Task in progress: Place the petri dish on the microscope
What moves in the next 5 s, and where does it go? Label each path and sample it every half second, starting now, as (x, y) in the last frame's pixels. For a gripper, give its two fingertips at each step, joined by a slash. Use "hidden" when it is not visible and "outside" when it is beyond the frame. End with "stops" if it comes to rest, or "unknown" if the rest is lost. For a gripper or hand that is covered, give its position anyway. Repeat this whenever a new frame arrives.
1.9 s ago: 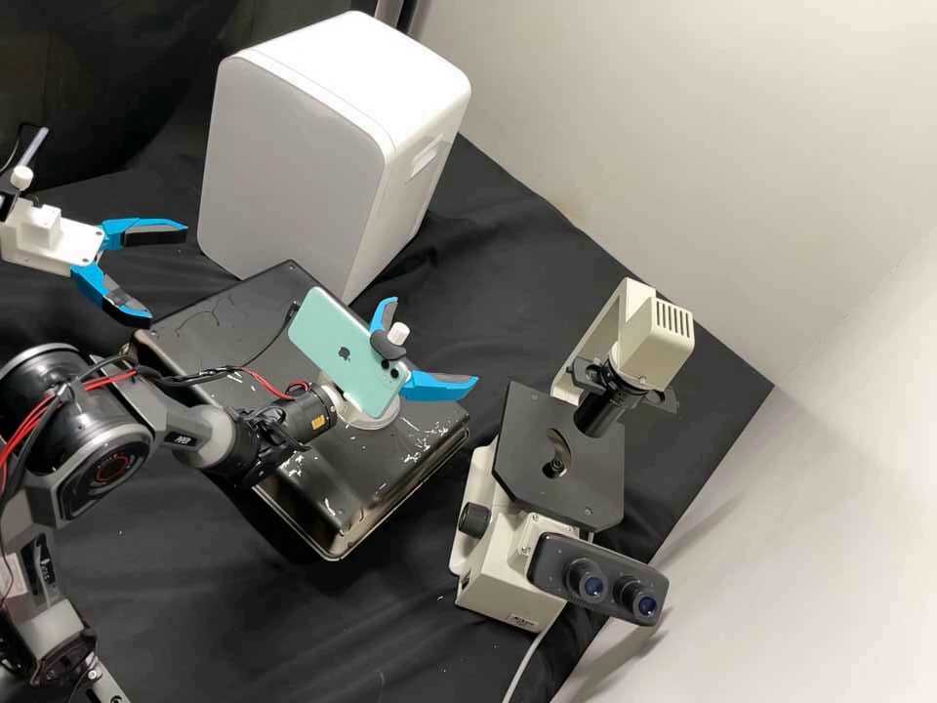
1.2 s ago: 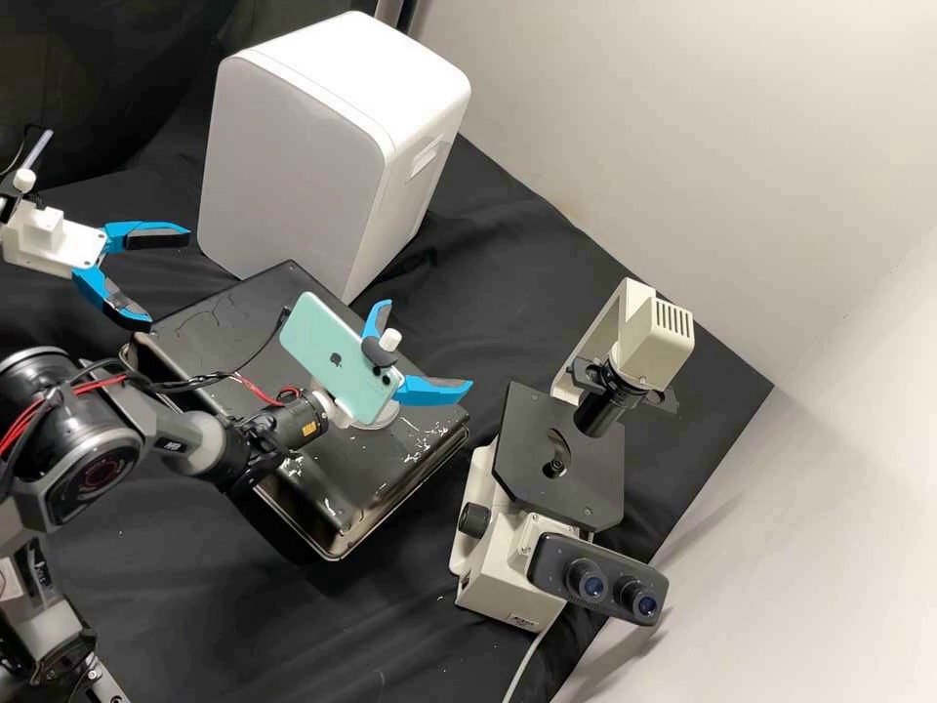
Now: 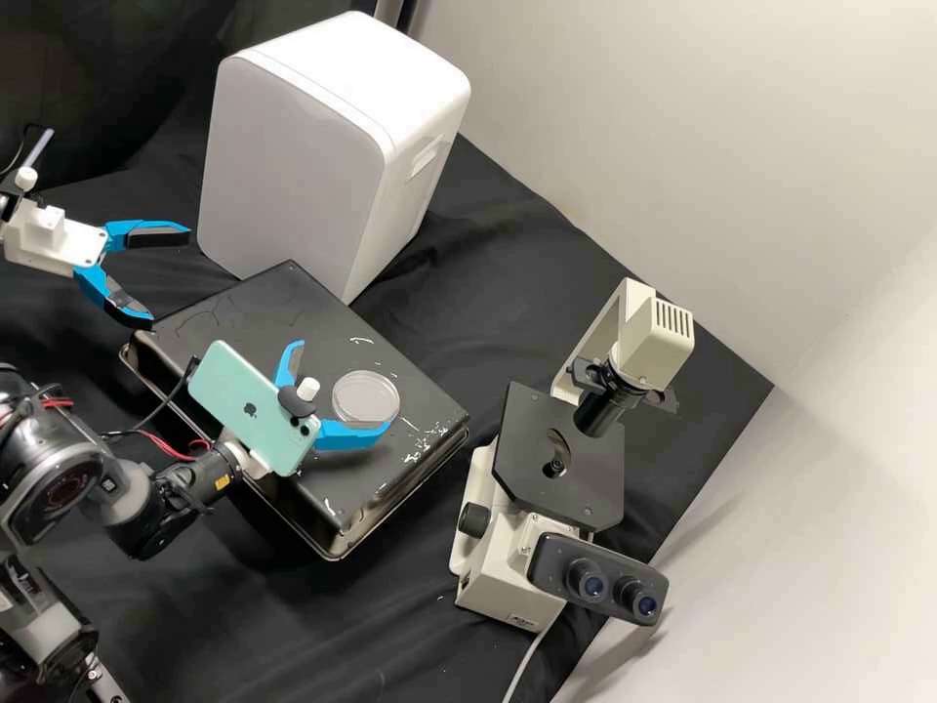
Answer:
right gripper: (303, 341)/(389, 423) (306, 366)/(387, 451) (316, 370)/(395, 458) (323, 364)/(399, 451) (332, 367)/(396, 440) (342, 373)/(391, 431) (350, 378)/(387, 426) (346, 376)/(387, 425) (335, 367)/(390, 427) (340, 365)/(407, 444) (354, 360)/(425, 446)

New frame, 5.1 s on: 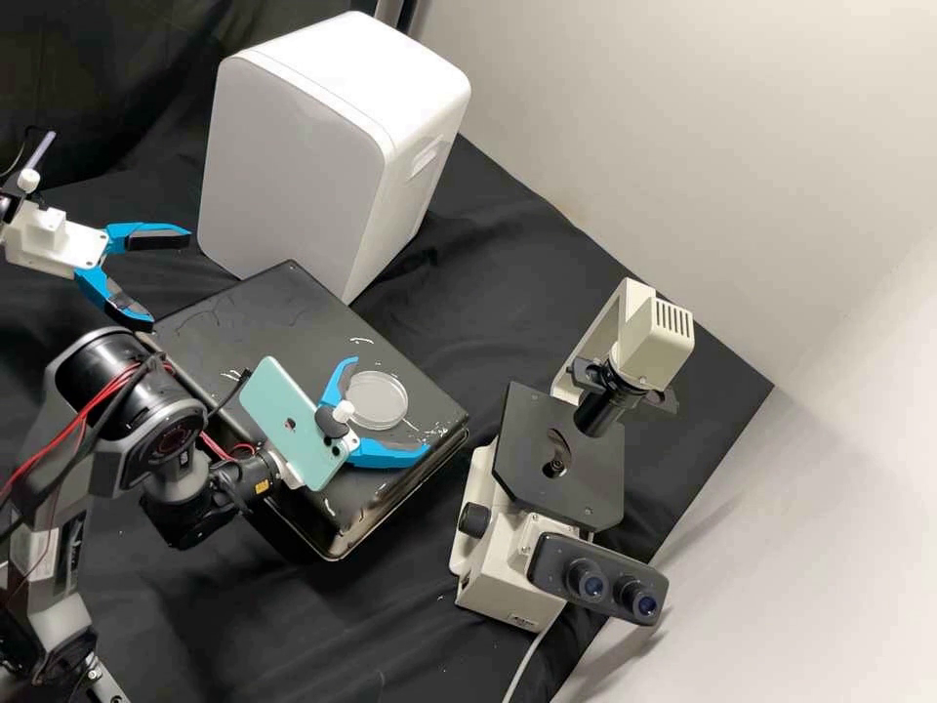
clear petri dish: (375, 400) (378, 400) (379, 400) (383, 402) (385, 404) (385, 405) (390, 422) (397, 415) (402, 418) (448, 446) (469, 455)
right gripper: (357, 359)/(429, 447) (360, 353)/(435, 435) (362, 352)/(434, 432) (371, 356)/(431, 425) (377, 359)/(429, 420) (379, 361)/(429, 421) (387, 375)/(434, 444) (395, 365)/(443, 438) (401, 369)/(450, 443) (450, 395)/(493, 476) (473, 405)/(514, 484)

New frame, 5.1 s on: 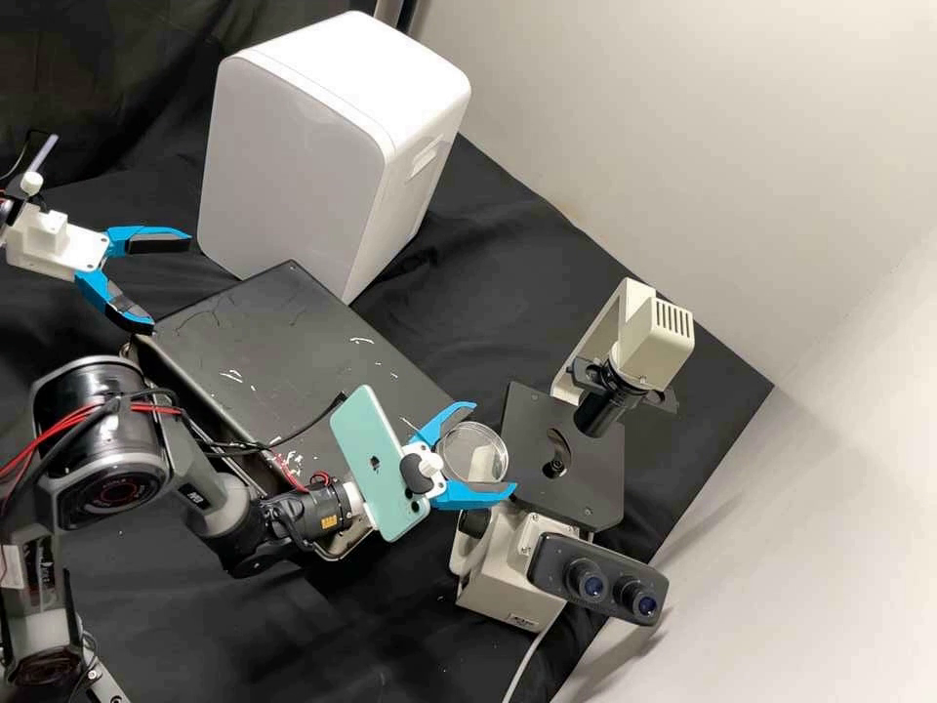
clear petri dish: (471, 455) (491, 455) (507, 456) (521, 458) (533, 464) (544, 470) (551, 473) (551, 473) (550, 473) (551, 465) (552, 455)
right gripper: (476, 406)/(517, 485) (494, 406)/(535, 485) (510, 406)/(551, 483) (525, 407)/(565, 484) (538, 414)/(575, 491) (552, 420)/(586, 498) (560, 423)/(591, 503) (559, 420)/(591, 505) (557, 416)/(591, 507) (544, 403)/(589, 499) (529, 387)/(586, 489)

